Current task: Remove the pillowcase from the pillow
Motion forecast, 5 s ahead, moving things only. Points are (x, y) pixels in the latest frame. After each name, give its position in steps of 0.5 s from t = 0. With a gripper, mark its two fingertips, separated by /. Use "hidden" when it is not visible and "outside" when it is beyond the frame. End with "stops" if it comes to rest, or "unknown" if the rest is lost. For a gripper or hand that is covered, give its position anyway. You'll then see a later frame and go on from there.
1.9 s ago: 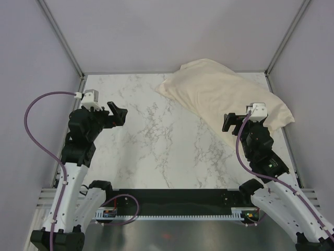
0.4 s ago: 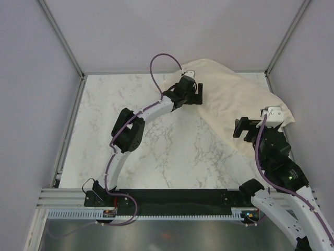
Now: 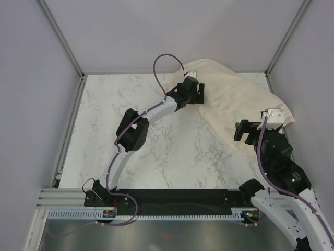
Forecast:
cream pillowcase: (225, 101) (225, 102) (212, 112) (204, 120) (196, 128) (195, 131) (197, 132) stops
robot's left gripper: (188, 99)/(203, 99) (195, 102)/(195, 102) (175, 116)/(175, 116) (163, 144)/(163, 144) (165, 149)/(165, 149) (168, 155)/(168, 155) (190, 159)/(190, 159) (200, 164)/(201, 164) (173, 139)/(191, 145) (146, 122)/(163, 122) (154, 127)/(165, 128)
robot's right gripper: (237, 123)/(259, 122) (241, 125)/(264, 126) (237, 121)/(259, 121) (226, 129)/(245, 131) (224, 138)/(242, 143) (228, 141)/(229, 141) (237, 126)/(237, 126) (243, 125)/(243, 125) (240, 116)/(256, 122) (238, 113)/(256, 118) (228, 132)/(243, 137)

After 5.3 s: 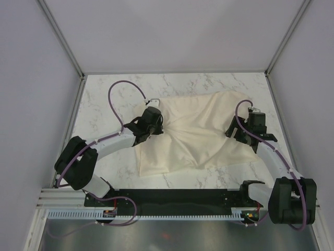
cream pillowcase: (199, 132) (200, 134) (208, 136) (210, 135) stops
robot's left gripper: (160, 127)/(162, 127) (168, 133)/(168, 133) (184, 145)/(184, 145) (183, 137)/(197, 141) (156, 131)/(173, 134) (143, 149)/(160, 149) (141, 152)/(158, 152) (140, 155)/(157, 155) (142, 156)/(158, 156) (154, 155)/(170, 155) (161, 156)/(176, 156)
robot's right gripper: (226, 133)/(241, 138) (236, 127)/(236, 127) (240, 113)/(240, 113) (238, 105)/(249, 109) (229, 107)/(243, 108) (188, 141)/(200, 136) (180, 152)/(193, 147) (185, 151)/(185, 151) (188, 142)/(188, 142) (193, 145)/(193, 145) (196, 147)/(196, 147)

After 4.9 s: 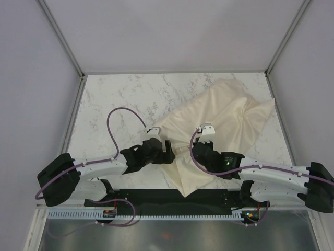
cream pillowcase: (211, 134) (211, 134) (213, 132) (216, 128) (219, 130) stops
robot's left gripper: (160, 156)/(174, 156) (172, 158)/(174, 158) (168, 153)/(168, 153) (149, 142)/(149, 142) (144, 148)/(144, 148) (149, 144)/(149, 144) (151, 145)/(151, 145) (152, 144)/(152, 144) (153, 130)/(153, 130) (150, 133)/(150, 133) (148, 141)/(148, 141)
robot's right gripper: (196, 147)/(196, 147) (196, 148)/(196, 148) (202, 142)/(202, 142) (216, 134)/(216, 134) (218, 140)/(219, 140) (195, 138)/(205, 135) (187, 154)/(193, 152) (189, 152)/(189, 152) (189, 172)/(189, 172) (192, 173)/(196, 172) (169, 147)/(181, 142)

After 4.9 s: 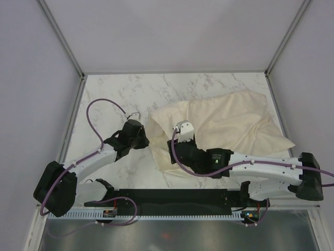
robot's left gripper: (148, 141)/(148, 141) (149, 141)/(149, 141) (149, 143)/(149, 143) (144, 137)/(144, 137) (137, 133)/(137, 133) (139, 133)/(139, 133) (140, 133)/(140, 133) (140, 134)/(140, 134) (149, 137)/(163, 138) (161, 147)/(173, 147) (176, 146)/(176, 146)
robot's right gripper: (170, 150)/(182, 145) (166, 128)/(176, 124) (174, 123)/(174, 123) (186, 99)/(186, 99) (189, 104)/(189, 104) (167, 116)/(179, 110) (180, 136)/(181, 136) (197, 145)/(197, 145) (200, 150)/(200, 150) stops

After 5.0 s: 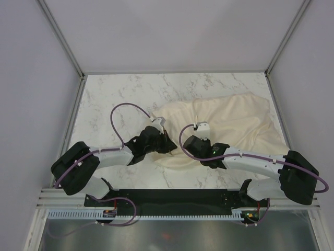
cream pillowcase: (220, 133) (219, 132) (212, 133) (209, 139) (206, 139) (204, 140) (203, 141) (203, 142) (205, 147) (205, 147) (208, 145)
cream quilted pillow: hidden (212, 128) (203, 129) (199, 136) (196, 138) (195, 138) (193, 139) (191, 141) (194, 145) (197, 143) (198, 141)
robot's left gripper: (176, 146)/(176, 146) (173, 131)/(173, 131) (161, 132)/(161, 132) (160, 149)/(160, 149) (158, 152)/(158, 152) (158, 153)/(158, 153) (157, 156)/(157, 156) (155, 154)/(155, 154) (152, 151)/(152, 151) (157, 145)/(157, 145) (158, 145)/(158, 145)
robot's right gripper: (199, 150)/(199, 150) (198, 145)/(198, 145) (200, 144)/(200, 144) (179, 128)/(194, 123) (153, 125)/(165, 117) (145, 127)/(149, 124) (146, 115)/(146, 115) (158, 110)/(158, 110) (171, 115)/(173, 115) (169, 117)/(181, 111) (174, 151)/(180, 147)

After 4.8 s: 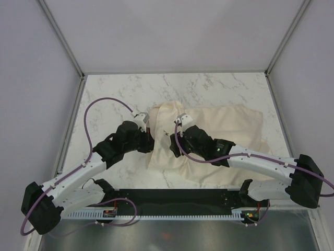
cream pillowcase: (207, 145) (209, 144) (206, 142) (203, 134) (200, 126) (201, 128) (202, 130) (205, 131) (208, 133) (210, 134) (212, 136)
cream quilted pillow: (198, 141) (197, 139) (193, 135) (188, 124) (186, 115) (185, 116) (184, 118) (184, 118) (185, 120) (185, 120) (186, 123)
robot's left gripper: (158, 144)/(158, 144) (153, 141)/(153, 141) (147, 128)/(147, 128) (146, 119)/(146, 119) (147, 102)/(147, 102) (145, 105)/(145, 105) (146, 106)/(146, 106) (144, 107)/(144, 107) (148, 110)/(148, 110) (149, 109)/(149, 109) (153, 117)/(153, 117)
robot's right gripper: (170, 147)/(181, 140) (177, 149)/(177, 149) (190, 157)/(190, 157) (184, 162)/(199, 156) (185, 156)/(201, 149) (174, 122)/(192, 117) (169, 99)/(180, 96) (190, 108)/(190, 108) (193, 112)/(200, 112) (190, 105)/(203, 101) (177, 89)/(191, 85)

